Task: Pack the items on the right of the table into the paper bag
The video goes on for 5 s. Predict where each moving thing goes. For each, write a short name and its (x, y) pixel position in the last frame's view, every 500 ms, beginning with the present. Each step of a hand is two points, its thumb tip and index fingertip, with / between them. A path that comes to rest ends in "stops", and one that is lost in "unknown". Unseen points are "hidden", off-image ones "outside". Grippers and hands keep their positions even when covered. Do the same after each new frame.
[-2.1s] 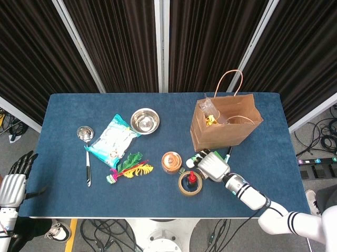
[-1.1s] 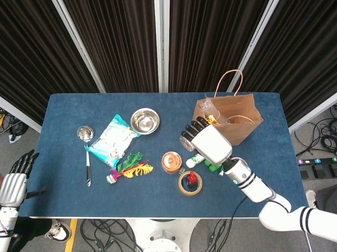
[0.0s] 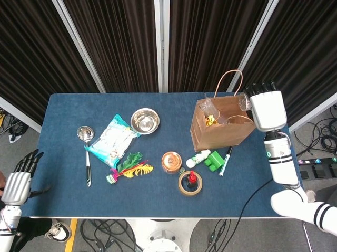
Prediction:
small clear jar: (246, 102) (232, 115) (229, 122) stops
right robot hand: (250, 114)/(246, 89) (245, 114)/(242, 89) (227, 114)/(225, 89) (201, 160)/(184, 143) (214, 167)/(204, 153) (222, 166)/(216, 156) (225, 165)/(218, 154) (223, 168)/(215, 153) (221, 171)/(212, 152) stops

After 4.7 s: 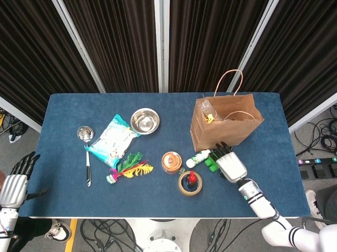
green toy block: (214, 161) (216, 164) (217, 166) (218, 164) (200, 155) (190, 138) (223, 98) (243, 96) (233, 112) (226, 119) hidden
right robot hand: (220, 174)/(209, 153) (222, 174)/(211, 153) (222, 174)/(211, 154) (222, 173)/(211, 154) (205, 165)/(194, 145) (197, 151)/(186, 129) (228, 114)/(222, 88) (246, 110)/(243, 85) (245, 115)/(242, 87) (226, 115)/(221, 85) (196, 125)/(184, 96)

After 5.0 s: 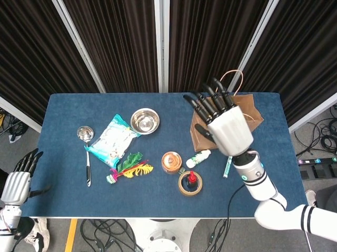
clear tub of orange rubber bands: (172, 162) (172, 162) (172, 162) (172, 162) (172, 162) (172, 162) (172, 162) (169, 162) (166, 159) (165, 155) (168, 154)
left robot hand: (52, 185)/(43, 152) (51, 186)/(43, 152) (49, 187)/(41, 153) (47, 187)/(39, 153) (47, 186)/(37, 153) stops
right robot hand: (196, 125)/(184, 96) (192, 159)/(178, 143) (182, 162)/(170, 140) (173, 167)/(162, 143) (171, 171)/(162, 148) (173, 171)/(164, 149) (173, 171)/(165, 149) (173, 171)/(163, 148) (171, 168)/(161, 145) (172, 165)/(161, 141) (174, 164)/(163, 141)

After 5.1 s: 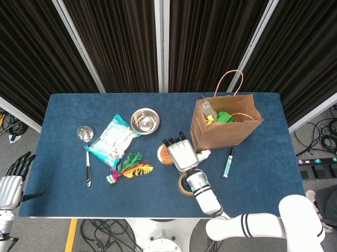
clear tub of orange rubber bands: (168, 154) (161, 139) (196, 99) (240, 88) (239, 100) (235, 105) (225, 114) stops
left robot hand: (46, 189)/(36, 155) (48, 187)/(38, 153) (50, 186)/(41, 152) (53, 185)/(44, 151) (51, 186)/(42, 152) (49, 187)/(40, 153) (50, 186)/(40, 152) (50, 183)/(42, 149) (50, 185)/(41, 151) (52, 184)/(44, 151) (50, 186)/(41, 153)
right robot hand: (174, 164)/(164, 141) (168, 151)/(157, 124) (203, 118)/(196, 83) (242, 105)/(251, 74) (243, 114)/(246, 86) (238, 120)/(243, 89) (237, 118)/(241, 85) (211, 104)/(213, 65) (189, 158)/(173, 127) (206, 172)/(189, 143) (204, 186)/(184, 156)
human hand: outside outside outside outside outside outside outside outside (10, 151)/(14, 150) (10, 144)/(15, 143) (15, 152)/(20, 151)

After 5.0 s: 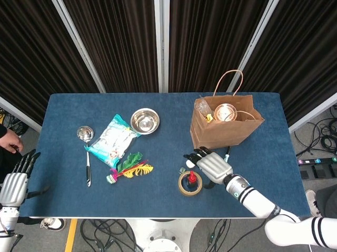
roll of tan packing tape: (190, 183) (190, 183) (190, 183) (190, 183) (188, 181) (188, 180) (185, 176) (181, 165) (184, 133) (216, 93) (239, 91)
left robot hand: (50, 186)/(41, 153) (47, 189)/(38, 154) (44, 192)/(35, 156) (43, 194)/(33, 159) (42, 194)/(33, 159) (44, 192)/(35, 157) (45, 191)/(36, 156) (47, 189)/(38, 155) (49, 187)/(41, 153) (51, 186)/(43, 152) (52, 187)/(43, 153)
right robot hand: (204, 186)/(184, 156) (201, 195)/(179, 167) (199, 196)/(177, 169) (199, 195)/(177, 168) (196, 192)/(175, 166) (196, 191)/(179, 168) (195, 187)/(178, 163) (191, 177)/(175, 151) (195, 150)/(180, 119) (224, 114)/(214, 78) (248, 110)/(242, 76)

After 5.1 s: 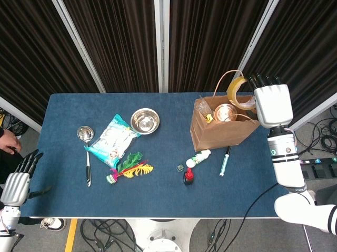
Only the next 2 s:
clear tub of orange rubber bands: (225, 114) (225, 114) (225, 115) (228, 119) (230, 120)
roll of tan packing tape: (243, 93) (240, 104) (242, 113) (243, 118) (244, 120)
left robot hand: (52, 187)/(43, 153) (50, 187)/(42, 154) (48, 189)/(40, 155) (46, 190)/(38, 155) (46, 191)/(37, 156)
right robot hand: (252, 110)/(246, 77) (250, 120)/(245, 88) (241, 119)/(242, 82) (227, 120)/(230, 79) (243, 159)/(240, 122)

